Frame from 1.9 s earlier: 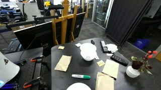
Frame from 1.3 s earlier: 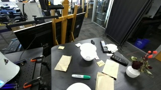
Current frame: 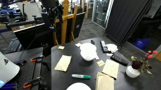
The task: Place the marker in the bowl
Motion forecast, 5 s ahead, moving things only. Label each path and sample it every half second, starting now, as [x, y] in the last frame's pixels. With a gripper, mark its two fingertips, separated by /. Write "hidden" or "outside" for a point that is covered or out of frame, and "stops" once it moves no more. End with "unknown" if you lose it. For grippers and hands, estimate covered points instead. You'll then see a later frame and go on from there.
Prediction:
gripper: [56, 31]/[62, 23] [59, 44]/[65, 35] [65, 58]/[70, 48] [69, 69]/[73, 58] [69, 69]/[73, 58] [72, 72]/[75, 61] [76, 76]/[79, 65] [78, 80]/[80, 68] [79, 82]/[81, 70] [81, 83]/[82, 71] [83, 80]/[84, 74]

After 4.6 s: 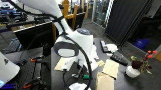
marker with green cap: [81, 76] [81, 76] [82, 76] [84, 72] [85, 62] [87, 56] [88, 53] [89, 51] [90, 51] [91, 52] [93, 52]
gripper: [81, 83]/[83, 71] [83, 80]/[84, 75] [84, 79]/[84, 76] [86, 74]/[87, 71] [89, 64]/[89, 61] [90, 54]/[90, 52] [91, 49]/[92, 47] [91, 50]/[92, 48] [91, 52]/[92, 51] [92, 53]/[93, 51] [94, 52]/[95, 51]

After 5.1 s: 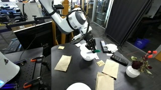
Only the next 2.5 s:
marker with green cap: [93, 52] [92, 53] [91, 54] [91, 55] stops
gripper: [94, 53]/[95, 51] [95, 53]/[96, 52] [94, 54]/[97, 49] [95, 50]/[98, 44] [93, 44]/[97, 38] [91, 39]/[95, 33]

